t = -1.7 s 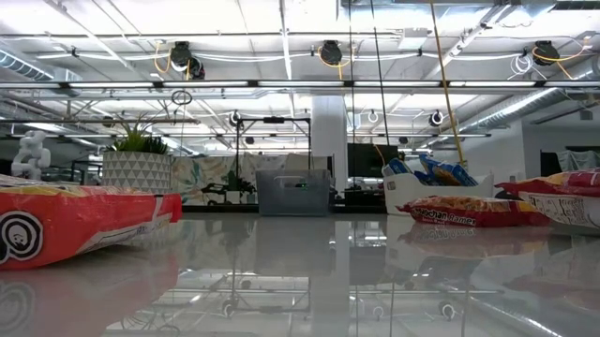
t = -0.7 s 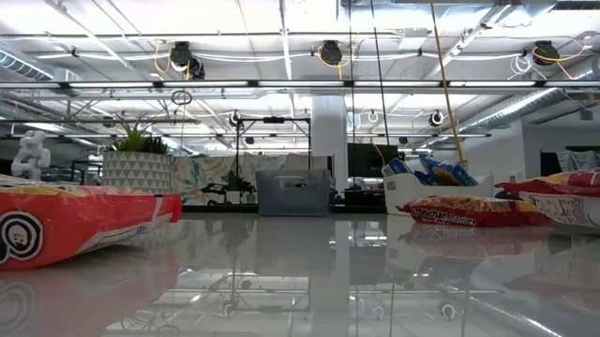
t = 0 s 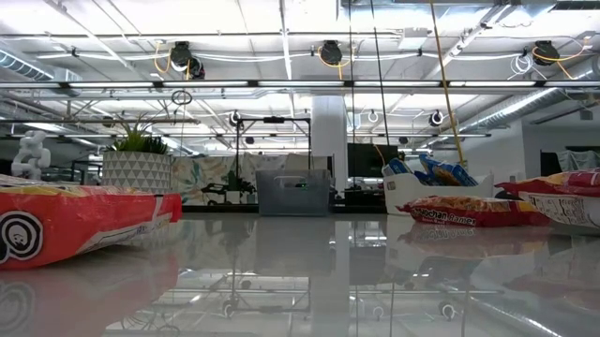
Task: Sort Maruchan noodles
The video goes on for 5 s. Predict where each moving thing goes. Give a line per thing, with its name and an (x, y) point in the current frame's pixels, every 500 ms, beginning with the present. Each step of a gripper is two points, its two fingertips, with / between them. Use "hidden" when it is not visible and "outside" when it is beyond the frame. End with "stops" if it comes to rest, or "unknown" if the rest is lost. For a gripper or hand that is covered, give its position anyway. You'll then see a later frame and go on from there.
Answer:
orange Maruchan chicken ramen packet: (64, 223) (64, 223) (64, 223) (64, 223) (64, 223) (64, 223) (64, 223) (64, 224) (64, 225) (75, 222) (97, 197)
robot's left gripper: outside outside outside outside (164, 24)/outside outside outside outside outside outside outside

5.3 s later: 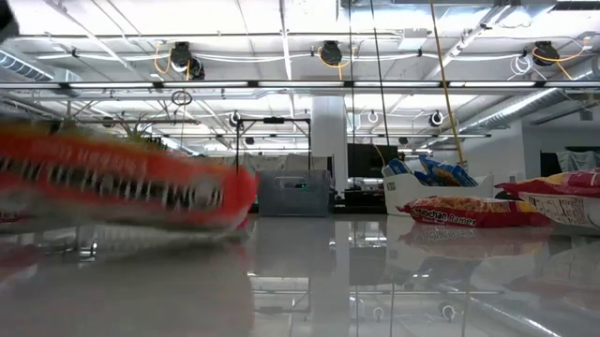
orange Maruchan chicken ramen packet: (111, 183) (184, 92) (307, 9) hidden hidden hidden hidden hidden hidden hidden hidden
robot's left gripper: outside (86, 97)/(86, 97) outside outside outside outside outside outside outside stops

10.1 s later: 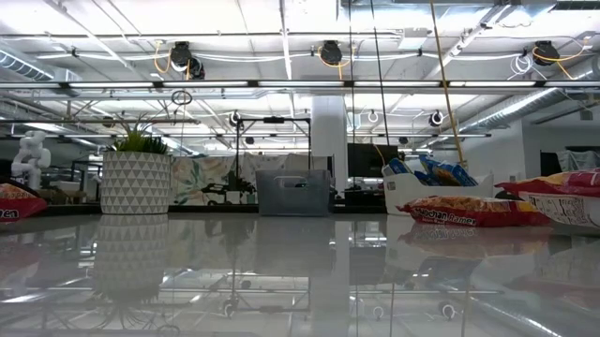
red Maruchan ramen packet: (473, 212) (473, 212) (473, 212) (473, 212) (473, 212) (473, 212) (473, 212) (473, 212) (468, 211) (452, 207) (431, 194)
robot's left gripper: outside outside outside outside outside (383, 5)/outside (348, 52)/(350, 39) (290, 102)/(284, 104) (283, 147)/(277, 156) (246, 180)/(242, 189) (271, 173)/(269, 182)
robot's right gripper: outside outside outside outside (554, 105)/(529, 100) (561, 170)/(536, 164) (541, 175)/(525, 169) (539, 204)/(524, 197) (530, 216)/(517, 209) (530, 229)/(519, 226) (491, 196)/(490, 196)

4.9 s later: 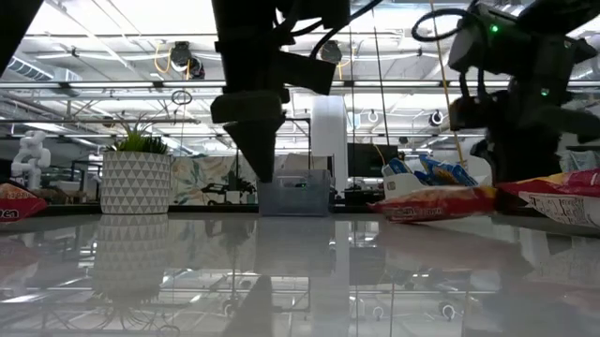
red Maruchan ramen packet: (439, 203) (398, 157) (389, 141) (380, 124) (373, 116) (372, 114) (374, 118) (376, 126) (375, 126) (383, 141) (404, 170)
robot's left gripper: (268, 174)/(265, 182) (294, 141)/(293, 149) (322, 67)/(324, 79) (330, 52)/(333, 65) (335, 60)/(344, 79) (350, 68)/(363, 99) (363, 87)/(369, 105) (367, 98)/(371, 110) (364, 98)/(368, 110) (363, 99)/(367, 110) (371, 100)/(374, 107)
robot's right gripper: (502, 206)/(502, 206) (453, 159)/(452, 159) (442, 137)/(442, 138) (432, 113)/(431, 114) (429, 109)/(428, 111) (429, 101)/(428, 102) (432, 100)/(431, 101) (433, 102)/(433, 103) (430, 100)/(427, 105) (428, 85)/(422, 95) outside/(431, 14)

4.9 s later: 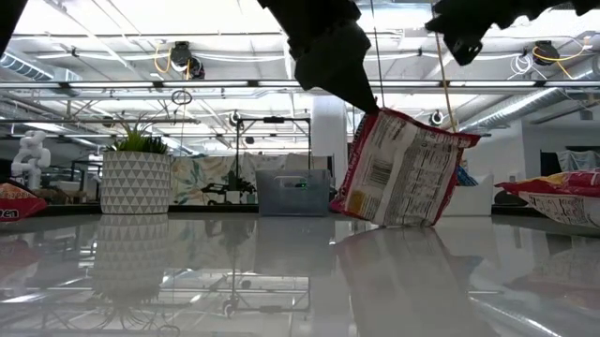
red Maruchan ramen packet: (403, 169) (406, 170) (381, 172) (356, 173) (292, 202) (278, 209) stops
robot's left gripper: (369, 99)/(372, 109) (373, 106)/(375, 111) (374, 113)/(374, 113) (359, 87)/(359, 87) (342, 85)/(342, 85) (273, 134)/(273, 134) (253, 152)/(253, 152) (255, 150)/(255, 150) (258, 147)/(258, 147) (254, 134)/(254, 134) (256, 116)/(256, 116)
robot's right gripper: (433, 9)/(426, 24) outside/(436, 10) outside/(436, 9) outside (444, 54)/(437, 66) (382, 152)/(384, 156) (353, 208)/(357, 207) (335, 197)/(342, 201) (329, 170)/(329, 170) (361, 164)/(362, 166) (341, 202)/(349, 215)

